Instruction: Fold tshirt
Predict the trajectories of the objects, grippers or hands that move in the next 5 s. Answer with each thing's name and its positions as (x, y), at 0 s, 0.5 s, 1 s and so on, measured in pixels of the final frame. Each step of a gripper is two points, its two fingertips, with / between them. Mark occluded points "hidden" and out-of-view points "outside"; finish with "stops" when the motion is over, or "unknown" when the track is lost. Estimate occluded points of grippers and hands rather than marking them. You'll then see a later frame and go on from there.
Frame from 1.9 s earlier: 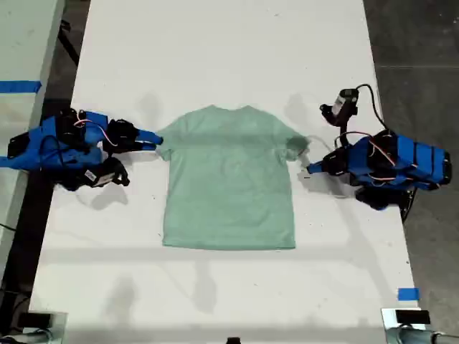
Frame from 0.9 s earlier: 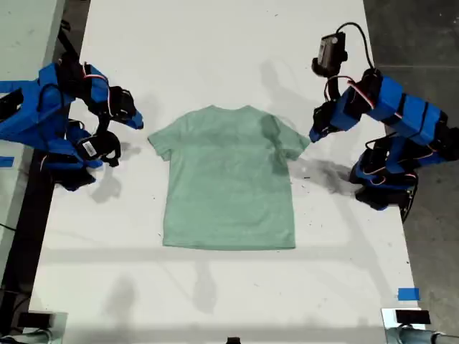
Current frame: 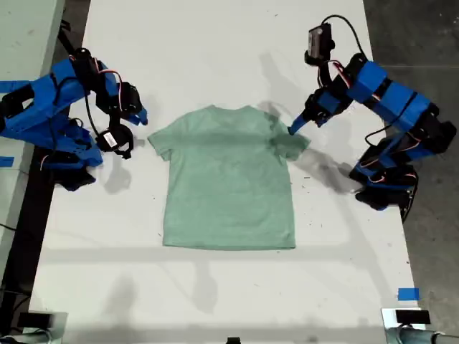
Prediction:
robot's left gripper: (139, 123)/(142, 123) (141, 126)/(142, 125) (143, 125)/(144, 125) (146, 126)/(146, 126) (148, 128)/(148, 128) (149, 129)/(149, 129) (150, 129)/(151, 129) (156, 118)/(176, 117) (161, 127)/(183, 126) (158, 137)/(176, 138) (163, 133)/(164, 133)
robot's right gripper: (317, 124)/(297, 130) (318, 130)/(300, 136) (314, 139)/(300, 145) (312, 136)/(311, 137) (284, 132)/(283, 133) (250, 151)/(249, 151) (258, 132)/(243, 138) (271, 141)/(258, 148) (280, 142)/(268, 148) (293, 145)/(283, 149) (296, 146)/(286, 150)

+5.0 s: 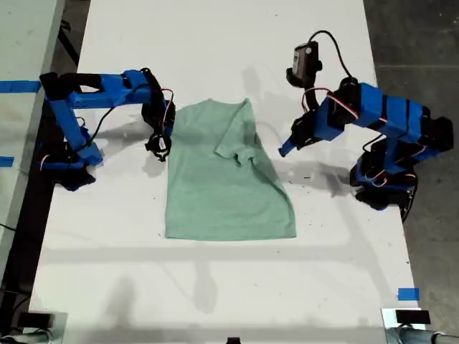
robot's left gripper: (163, 133)/(164, 133) (162, 125)/(162, 125) (186, 126)/(186, 126) (222, 126)/(222, 126) (229, 130)/(251, 135) (204, 163)/(226, 168) (178, 197)/(189, 198) (175, 201)/(190, 202) (173, 203)/(188, 204) stops
robot's right gripper: (296, 146)/(286, 150) (299, 147)/(290, 150) (298, 147)/(289, 150) (300, 152)/(291, 155) (302, 157)/(293, 160) (312, 181)/(298, 188) (312, 203)/(293, 213) (300, 217)/(283, 226) (290, 222)/(289, 223) (292, 219)/(292, 219) (252, 225)/(251, 225)

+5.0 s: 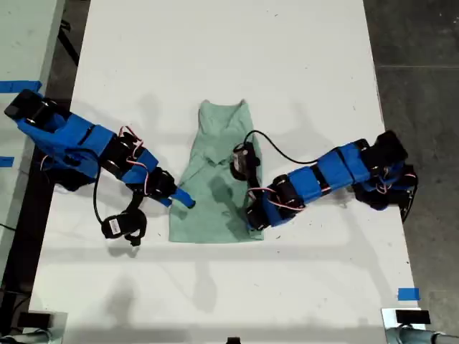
robot's left gripper: (173, 206)/(188, 207) (172, 207)/(190, 208) (159, 212)/(178, 212) (162, 237)/(177, 239) (163, 236)/(165, 237) (161, 214)/(161, 214) (157, 203)/(157, 203) (157, 203)/(163, 203) (156, 217)/(180, 221) (163, 225)/(185, 228) (164, 224)/(170, 224)
robot's right gripper: (252, 225)/(251, 225) (242, 214)/(231, 222) (263, 200)/(253, 206) (267, 200)/(258, 206) (266, 202)/(257, 208) (265, 203)/(257, 209) (263, 204)/(255, 209) (263, 204)/(254, 209) (262, 205)/(253, 210) (264, 209)/(256, 215) (267, 211)/(259, 216)

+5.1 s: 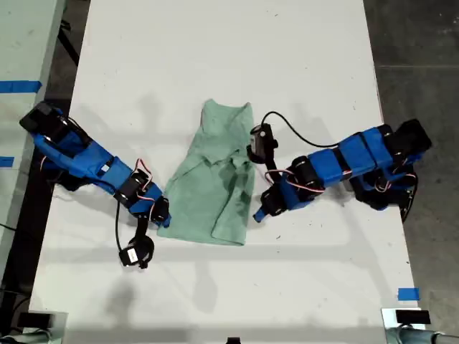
robot's left gripper: (165, 224)/(167, 224) (156, 218)/(156, 219) (150, 209)/(151, 210) (189, 233)/(189, 233) (202, 238)/(214, 243) (178, 217)/(203, 222) (173, 221)/(192, 216) (179, 230)/(195, 229) (182, 235)/(187, 235) (188, 240)/(198, 242) (177, 238)/(189, 241)
robot's right gripper: (268, 210)/(260, 216) (267, 211)/(259, 216) (267, 210)/(259, 215) (267, 209)/(259, 214) (267, 209)/(260, 214) (268, 209)/(260, 214) (262, 217)/(251, 222) (249, 226)/(234, 231) (244, 231)/(230, 237) (242, 234)/(227, 240) (241, 235)/(225, 242)

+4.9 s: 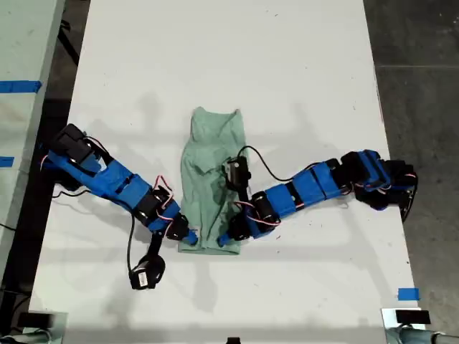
green t-shirt: (214, 181) (214, 181) (214, 181) (214, 184) (215, 181) (216, 169) (216, 162) stops
robot's left gripper: (179, 239)/(191, 243) (183, 240)/(195, 245) (194, 245)/(195, 246) (187, 240)/(189, 241) (186, 236)/(187, 237) (200, 173)/(201, 174) (203, 152)/(206, 153) (171, 92)/(192, 84) (152, 110)/(155, 109) (156, 141)/(156, 141) (156, 163)/(163, 158)
robot's right gripper: (241, 235)/(225, 242) (240, 236)/(226, 242) (232, 239)/(231, 239) (232, 238)/(232, 238) (232, 235)/(232, 236) (228, 185)/(228, 185) (232, 155)/(229, 156) (274, 114)/(257, 115) (322, 134)/(318, 134) (315, 166)/(315, 166) (311, 170)/(310, 170)

